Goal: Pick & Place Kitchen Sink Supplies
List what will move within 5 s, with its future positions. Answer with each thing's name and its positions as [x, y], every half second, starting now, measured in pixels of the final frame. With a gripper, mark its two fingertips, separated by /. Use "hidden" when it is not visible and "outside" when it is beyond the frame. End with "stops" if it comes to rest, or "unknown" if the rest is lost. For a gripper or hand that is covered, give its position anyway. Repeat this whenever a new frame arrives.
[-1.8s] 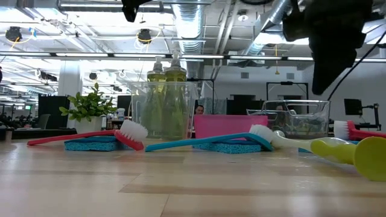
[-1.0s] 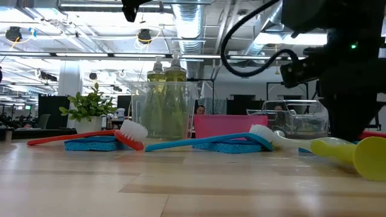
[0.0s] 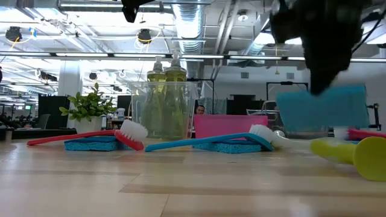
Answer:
blue sponge: [323, 108] [258, 23] [250, 11] [242, 22] [233, 48] [227, 85] hidden hidden hidden hidden hidden
robot's right gripper: [310, 92]/[310, 92] [255, 5]/[255, 6] outside [241, 13]/[241, 13] [231, 43]/[232, 43] [224, 78]/[225, 78] [223, 80]/[230, 79] [216, 72]/[220, 74] [207, 71]/[211, 77] [201, 126]/[215, 131] [197, 160]/[213, 161]

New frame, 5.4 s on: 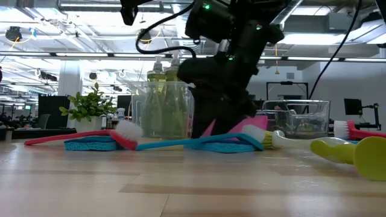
blue sponge: [220, 145] [215, 146] [213, 146] [213, 146] [212, 146] [219, 123] [227, 94] [236, 64] [236, 81] [233, 110] hidden
blue dish brush: [207, 139] [202, 139] [201, 139] [203, 139] [205, 139] [208, 143] [211, 147] [215, 151] stops
robot's left gripper: outside outside outside outside outside outside outside outside [165, 1]/outside outside [167, 3]/outside
robot's right gripper: [187, 147]/[204, 151] [177, 121]/[193, 130] [189, 129]/[206, 133] [190, 158]/[207, 159] [197, 151]/[205, 152] [193, 91]/[194, 92] [213, 54]/[214, 54] [231, 55]/[232, 55] [230, 73]/[231, 73] [228, 94]/[229, 94] [226, 92]/[229, 91]

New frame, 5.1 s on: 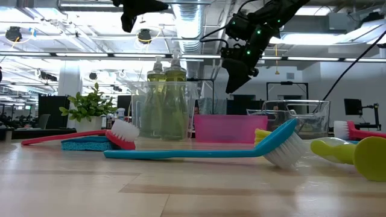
blue sponge: [93, 143] [93, 143] [93, 143] [93, 143] [93, 143] [93, 143] [93, 143] [98, 143] [108, 141] [118, 137] [134, 122]
red dish brush: [86, 134] [86, 134] [86, 134] [86, 134] [86, 134] [86, 134] [86, 134] [88, 134] [96, 134] [107, 134] [108, 137]
robot's left gripper: [168, 6]/outside [165, 17]/[165, 8] [137, 58]/[138, 52] [112, 105]/[113, 101] [105, 128]/[106, 125] [111, 122]/[110, 119] [110, 124]/[109, 121] [108, 149]/[108, 146] [112, 146]/[112, 145] [128, 127]/[128, 127] [136, 113]/[136, 113]
robot's right gripper: [225, 92]/[229, 91] [223, 68]/[227, 69] [223, 39]/[227, 42] [226, 37]/[230, 41] stops

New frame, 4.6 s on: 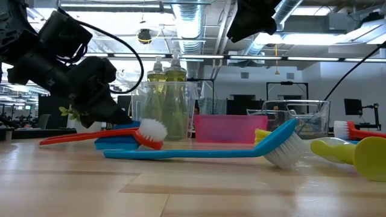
blue sponge: [121, 136] [137, 114] [148, 72] [153, 35] [153, 34] [153, 32] [153, 30] [156, 26] [162, 23] [165, 25] [168, 27]
red dish brush: [109, 134] [107, 137] [103, 139] stops
robot's left gripper: [130, 123]/[131, 123] [138, 108]/[138, 108] [143, 69]/[143, 69] [144, 38]/[144, 38] [144, 37]/[144, 37] [144, 37]/[144, 37] [144, 37]/[144, 37] [143, 33]/[143, 32] [147, 19]/[147, 19] stops
robot's right gripper: [226, 36]/[230, 40] [226, 36]/[230, 40] [223, 38]/[227, 43] [197, 26]/[202, 33] [185, 15]/[192, 27] [163, 8]/[174, 31] [164, 11]/[175, 33] [165, 12]/[176, 34] [165, 15]/[177, 36] [169, 22]/[173, 29] [171, 25]/[171, 25]

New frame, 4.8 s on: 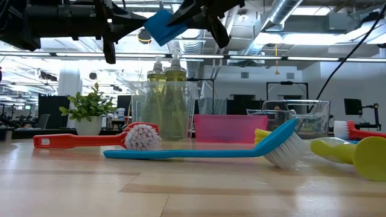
blue sponge: [165, 27] [173, 27] [188, 29] [230, 42] [234, 68] [226, 92] [229, 110] hidden hidden hidden hidden
robot's left gripper: [147, 21]/[147, 20] [148, 30]/[148, 20] [148, 32]/[148, 20] [148, 34]/[148, 23] [149, 36]/[149, 26] stops
robot's right gripper: [170, 24]/[171, 26] [171, 25]/[171, 25] [192, 23]/[192, 23] [239, 40]/[239, 40] [237, 69]/[237, 69] [229, 93]/[230, 93] [230, 105]/[231, 105] [230, 107]/[233, 107] [234, 82]/[239, 83] [272, 38]/[276, 42] [329, 33]/[333, 38]

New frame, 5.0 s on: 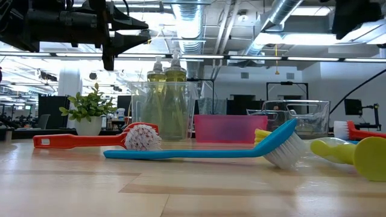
blue sponge: [364, 146] [364, 146] [364, 146] [363, 146] [359, 146] [355, 147] [352, 147] [352, 147] [350, 147] [351, 147] [353, 145]
red dish brush: [372, 134] [372, 134] [372, 134] [371, 135] [366, 136] [361, 137] [359, 137] [361, 137] [356, 137] [361, 137] [366, 136]
robot's right gripper: [329, 33]/[333, 38] [355, 69]/[360, 71] [359, 107]/[364, 109] [362, 121]/[368, 121] [370, 144]/[375, 141] [349, 155]/[353, 154] [358, 156]/[362, 156] [359, 157]/[362, 156] [350, 140]/[354, 141] [361, 168]/[361, 161] [374, 170]/[374, 168]

